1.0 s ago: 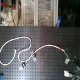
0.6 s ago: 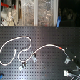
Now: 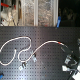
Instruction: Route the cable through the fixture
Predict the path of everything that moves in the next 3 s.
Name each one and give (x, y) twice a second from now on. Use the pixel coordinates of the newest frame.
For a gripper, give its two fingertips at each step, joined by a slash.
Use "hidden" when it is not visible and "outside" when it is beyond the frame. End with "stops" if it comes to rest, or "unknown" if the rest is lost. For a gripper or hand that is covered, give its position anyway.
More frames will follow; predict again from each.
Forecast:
white cable with red band: (30, 49) (29, 49) (29, 48) (29, 48) (29, 47) stops
robot gripper: (73, 62)/(75, 61) (70, 62)/(72, 60) (67, 58)/(69, 57) (68, 58)/(70, 56) (66, 56)/(68, 54) (63, 56)/(65, 55) (61, 60)/(62, 58)

